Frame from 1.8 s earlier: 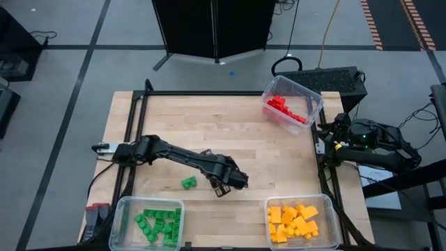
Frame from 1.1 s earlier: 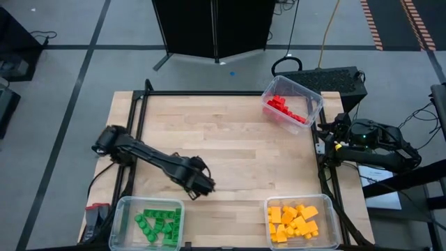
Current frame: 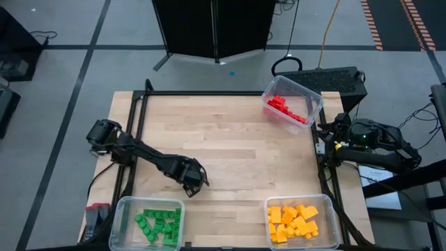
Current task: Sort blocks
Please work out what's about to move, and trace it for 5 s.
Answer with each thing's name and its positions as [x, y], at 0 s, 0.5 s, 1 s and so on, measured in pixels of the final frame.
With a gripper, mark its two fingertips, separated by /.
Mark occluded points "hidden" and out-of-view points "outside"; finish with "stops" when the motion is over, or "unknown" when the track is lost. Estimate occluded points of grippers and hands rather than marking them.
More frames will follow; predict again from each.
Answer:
robot's left gripper: [185, 176]/[189, 182] [192, 177]/[192, 178] [199, 179]/[200, 179] [172, 199]/[172, 200] [148, 224]/[148, 225] [153, 219]/[154, 222] [162, 212]/[164, 215] [156, 226]/[158, 232] [154, 212]/[159, 223] [155, 152]/[159, 160] [142, 132]/[142, 141]
robot's right gripper: [313, 131]/[317, 126] [313, 131]/[317, 126] [313, 131]/[317, 126] [313, 131]/[317, 126] [313, 130]/[318, 125] [313, 130]/[318, 125] [313, 130]/[318, 125] [313, 130]/[318, 125] [313, 124]/[317, 118] [344, 114]/[348, 107] [368, 117]/[370, 110]

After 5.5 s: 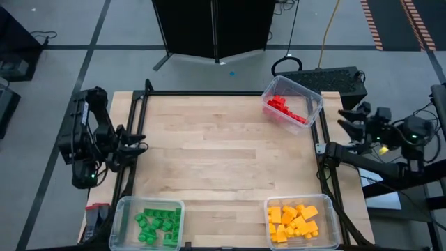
robot's left gripper: [146, 138]/[145, 146] [153, 138]/[153, 144] [154, 164]/[155, 166] [155, 179]/[151, 181] [142, 180]/[131, 188] [146, 184]/[136, 193] [156, 172]/[148, 182] [165, 165]/[157, 174] [171, 154]/[166, 164] stops
robot's right gripper: [338, 119]/[338, 111] [316, 122]/[315, 114] [312, 122]/[312, 115] [313, 122]/[312, 114] [306, 123]/[306, 116] [294, 131]/[292, 123] [285, 140]/[283, 132] [284, 148]/[282, 139] [282, 149]/[280, 140] [282, 151]/[280, 142] [283, 155]/[281, 146]

